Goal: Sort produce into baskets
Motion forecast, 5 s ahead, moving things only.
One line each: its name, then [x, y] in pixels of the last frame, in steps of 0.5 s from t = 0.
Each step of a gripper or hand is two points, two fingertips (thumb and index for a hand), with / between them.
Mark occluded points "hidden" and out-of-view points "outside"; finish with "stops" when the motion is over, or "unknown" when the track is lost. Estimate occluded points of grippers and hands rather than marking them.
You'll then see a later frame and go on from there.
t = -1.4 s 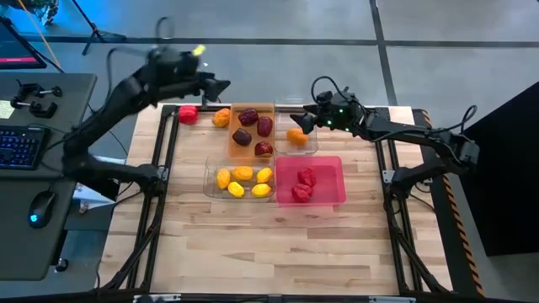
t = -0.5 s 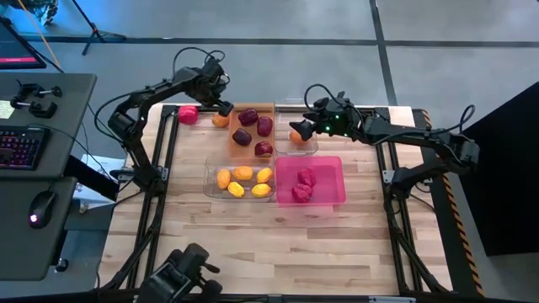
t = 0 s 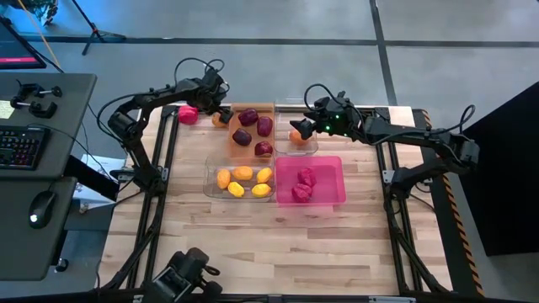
orange oval fruit: [221, 118] [219, 106] [216, 93] [222, 88] [262, 114] [287, 132] [289, 141] stops
robot's left gripper: [214, 112]/[227, 121] [212, 119]/[225, 127] [213, 117]/[220, 122] [215, 90]/[223, 94] [272, 122]/[277, 130] [284, 127]/[289, 136] [283, 124]/[289, 138] [231, 100]/[242, 117] [187, 104]/[205, 109] [184, 108]/[202, 112] [181, 106]/[199, 108]
robot's right gripper: [291, 122]/[303, 115] [291, 122]/[303, 115] [291, 123]/[303, 116] [287, 121]/[298, 113] [290, 107]/[298, 98] [302, 97]/[310, 87] [302, 97]/[310, 88] [302, 100]/[311, 90] [302, 101]/[313, 93] [298, 109]/[310, 101] [297, 112]/[309, 104]

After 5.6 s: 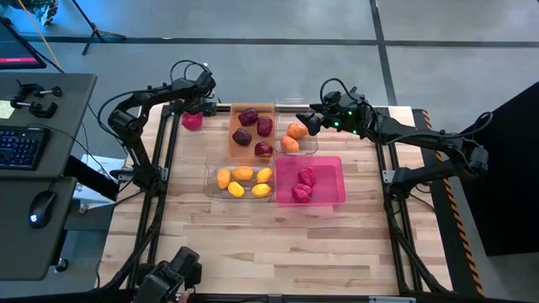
bright red bell pepper: [192, 120] [195, 131] [195, 138] [195, 138] [195, 140] [201, 141] [228, 143] [255, 145] [278, 147] [289, 150] [289, 178]
robot's left gripper: [184, 113]/[202, 114] [189, 121]/[205, 127] [192, 118]/[207, 128] [188, 124]/[202, 135] [191, 130]/[206, 140] [185, 139]/[201, 149] [189, 137]/[203, 147] [214, 101]/[225, 107] [286, 150]/[291, 164] [295, 151]/[301, 163] [295, 163]/[301, 176]
robot's right gripper: [297, 115]/[309, 107] [297, 116]/[309, 107] [297, 117]/[310, 109] [297, 117]/[310, 109] [298, 117]/[310, 110] [298, 118]/[311, 110] [299, 117]/[312, 110] [300, 111]/[315, 104] [302, 103]/[316, 94] [319, 110]/[331, 99] [317, 121]/[329, 107]

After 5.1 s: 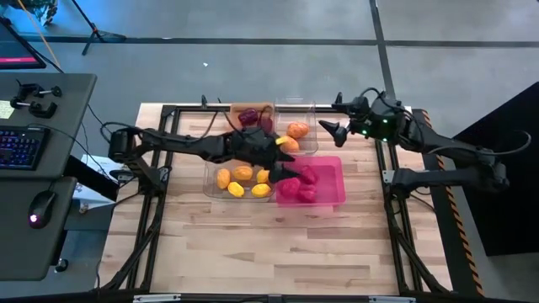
robot's left gripper: [295, 161]/[300, 174] [267, 140]/[269, 160] [231, 154]/[228, 173] [220, 159]/[219, 173] [221, 162]/[220, 175] [221, 163]/[221, 175] [221, 163]/[221, 176] [221, 163]/[221, 176] [210, 155]/[205, 168] [211, 158]/[205, 170] [213, 163]/[211, 185]
robot's right gripper: [319, 121]/[331, 107] [340, 134]/[345, 118] [332, 154]/[339, 142] [332, 165]/[335, 150] [345, 174]/[341, 158] [347, 178]/[342, 160] [339, 182]/[336, 165] stops

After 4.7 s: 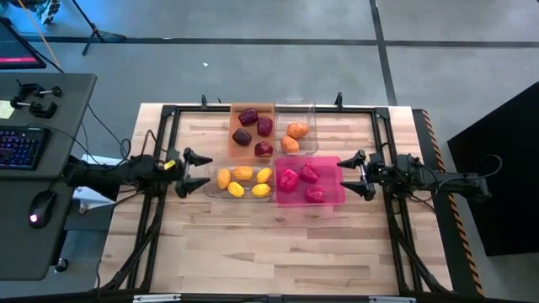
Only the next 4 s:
human hand: outside outside outside outside [10, 227]/[28, 214] [21, 214]/[36, 194] stops

